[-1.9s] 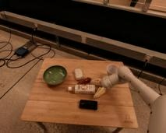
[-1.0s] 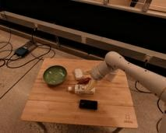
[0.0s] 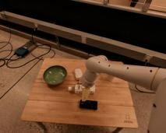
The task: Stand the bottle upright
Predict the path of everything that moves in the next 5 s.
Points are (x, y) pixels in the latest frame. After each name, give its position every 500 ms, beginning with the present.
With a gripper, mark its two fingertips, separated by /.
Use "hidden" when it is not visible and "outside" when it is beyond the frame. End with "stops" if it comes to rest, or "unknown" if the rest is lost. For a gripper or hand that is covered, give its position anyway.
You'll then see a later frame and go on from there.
robot's right gripper: (81, 102)/(78, 86) (71, 103)/(68, 88) (70, 103)/(67, 89) (72, 100)/(69, 86) (77, 96)/(72, 83) (81, 94)/(77, 83) (78, 95)/(75, 85) (75, 93)/(74, 90) (76, 91)/(75, 91) (76, 94)/(75, 89) (78, 97)/(74, 85)

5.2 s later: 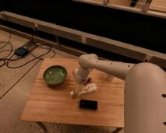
clear plastic bottle with white label: (84, 90) (86, 90) (86, 90) (86, 90) (86, 90) (86, 90) (85, 89) (82, 88) (81, 87) (81, 86) (83, 86)
robot's right gripper: (78, 98)/(74, 85) (78, 98)/(74, 85) (74, 104)/(70, 90) (77, 102)/(73, 89) (79, 101)/(74, 90) (77, 98)/(76, 95) (74, 96)/(74, 95) (72, 94)/(72, 93) (72, 92)/(72, 91) (74, 89)/(73, 88) (77, 87)/(77, 86)

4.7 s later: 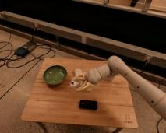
clear plastic bottle with white label: (82, 86) (84, 87) (85, 88) (88, 88) (91, 89) stops
robot's right gripper: (75, 88)/(74, 87) (79, 87)/(79, 86) (81, 87)/(81, 86) (85, 87)/(85, 86) (89, 87)/(89, 86) (91, 87)/(90, 86) (91, 92)/(89, 82) (93, 96)/(89, 78) (92, 96)/(87, 79) (92, 95)/(87, 78) (92, 95)/(87, 77)

